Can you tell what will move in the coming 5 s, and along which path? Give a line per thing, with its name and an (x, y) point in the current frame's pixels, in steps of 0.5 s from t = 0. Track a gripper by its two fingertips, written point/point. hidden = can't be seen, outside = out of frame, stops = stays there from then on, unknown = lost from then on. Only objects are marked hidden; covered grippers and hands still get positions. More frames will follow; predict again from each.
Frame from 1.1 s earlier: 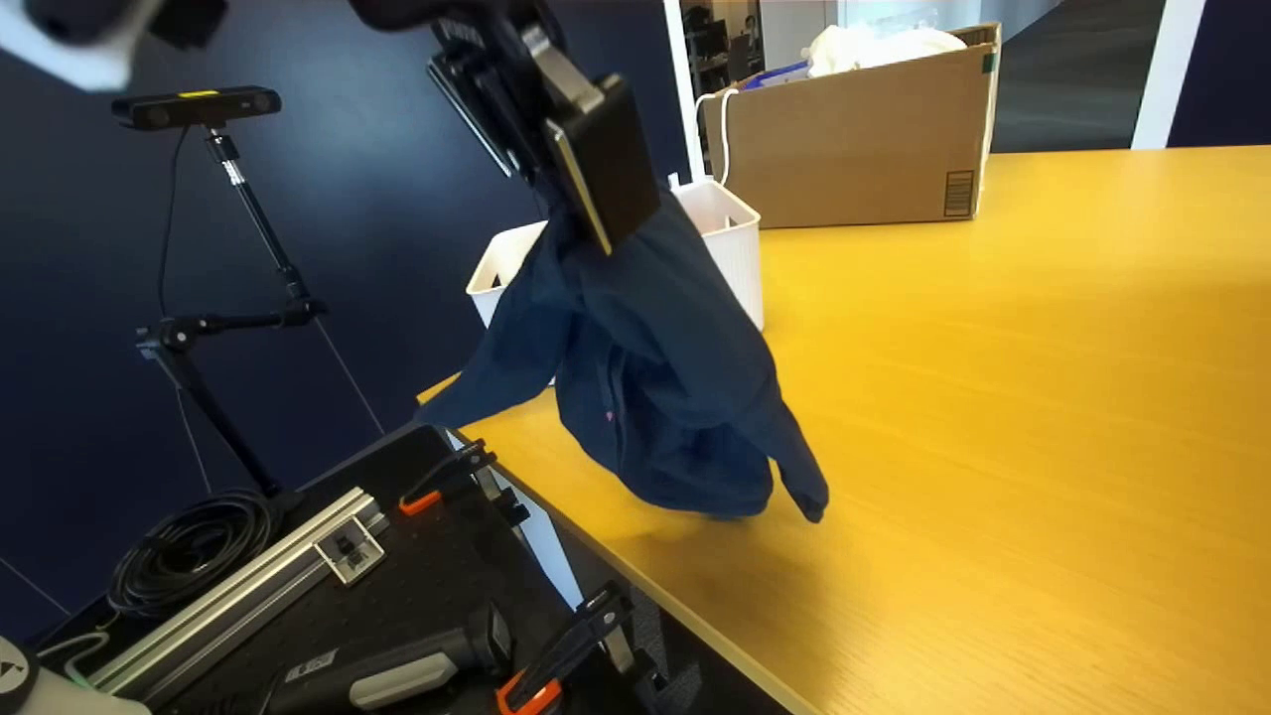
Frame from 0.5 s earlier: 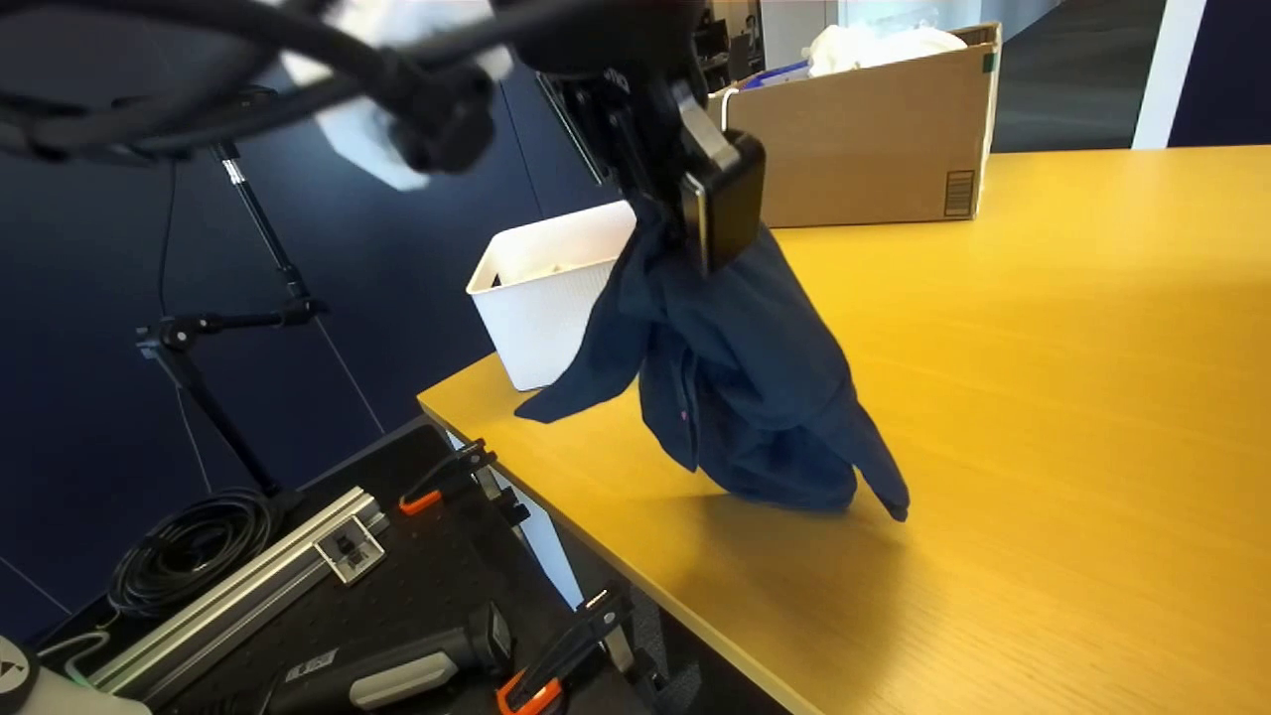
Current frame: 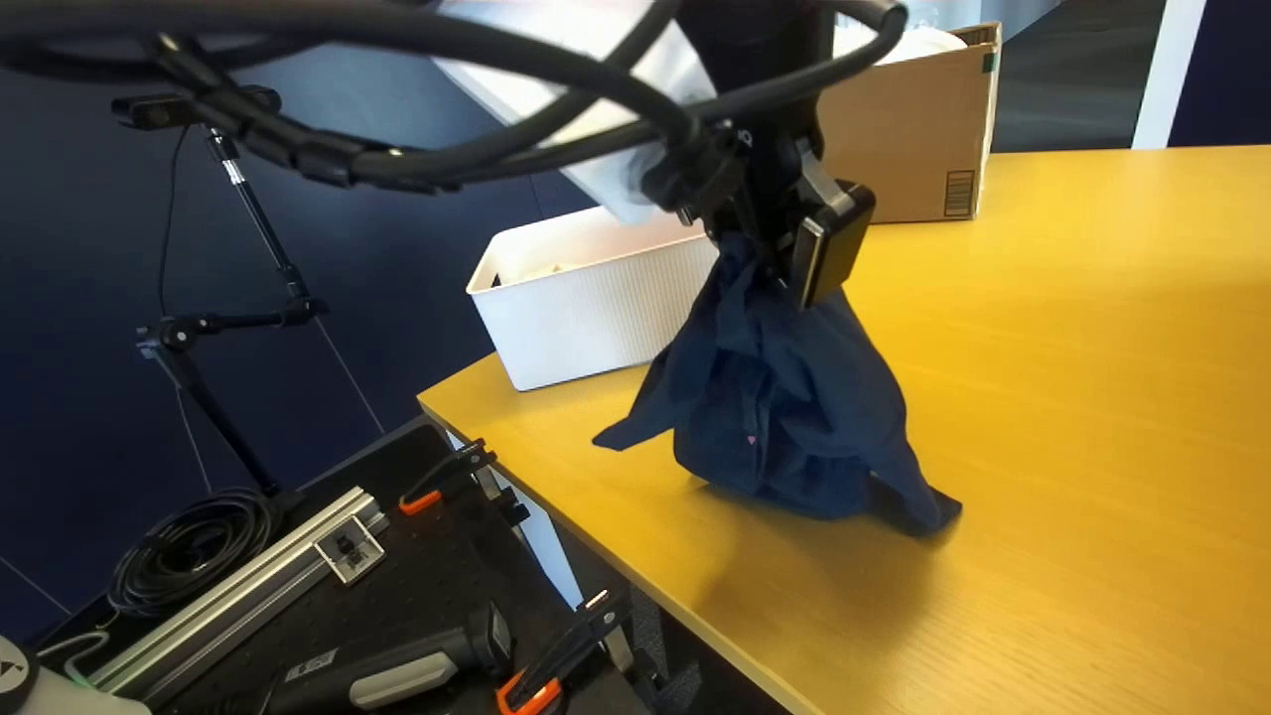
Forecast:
dark blue cloth: (786, 395) (743, 367) (718, 344) (772, 432) (848, 468) (917, 426) (897, 312) (706, 220) (752, 308) (796, 391) (815, 418)
gripper: (757, 298)/(741, 286) (724, 277)/(707, 264) (677, 200)/(660, 185) (744, 376)/(732, 361) (878, 372)/(861, 360) (925, 352)/(906, 343) (854, 190)/(833, 182) (678, 74)/(661, 60) (675, 240)/(666, 224) (798, 293)/(790, 279) (820, 361)/(812, 349)

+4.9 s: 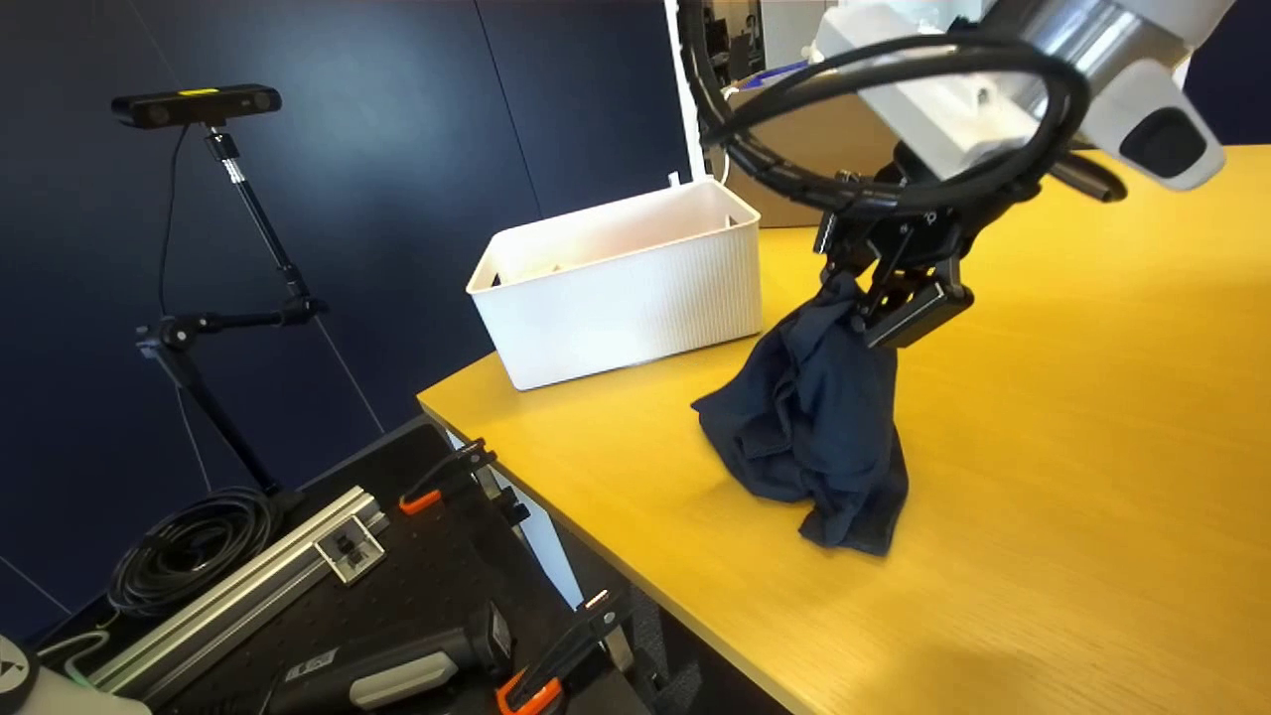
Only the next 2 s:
dark blue cloth: (816, 413) (811, 433) (809, 440) stops
gripper: (823, 334)/(815, 321) (790, 388)/(781, 378) (758, 428)/(750, 421) (746, 449)/(725, 428) (744, 410)/(698, 365)

